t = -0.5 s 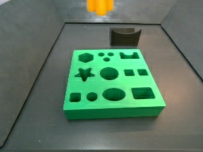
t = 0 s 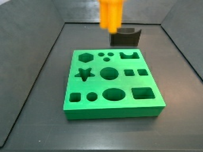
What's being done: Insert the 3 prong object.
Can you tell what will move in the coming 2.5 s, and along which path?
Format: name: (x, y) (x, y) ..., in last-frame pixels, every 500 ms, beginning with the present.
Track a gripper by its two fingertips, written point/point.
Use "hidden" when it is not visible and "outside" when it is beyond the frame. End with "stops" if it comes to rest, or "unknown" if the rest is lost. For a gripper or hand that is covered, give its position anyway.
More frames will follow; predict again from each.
orange three-prong peg: (112, 5) (111, 25) (109, 38) (108, 41) (106, 49) (108, 53)
robot gripper: outside (97, 24)/(125, 23) (97, 36)/(122, 35) (95, 39)/(120, 39) (95, 47)/(118, 47) (96, 51)/(119, 51)

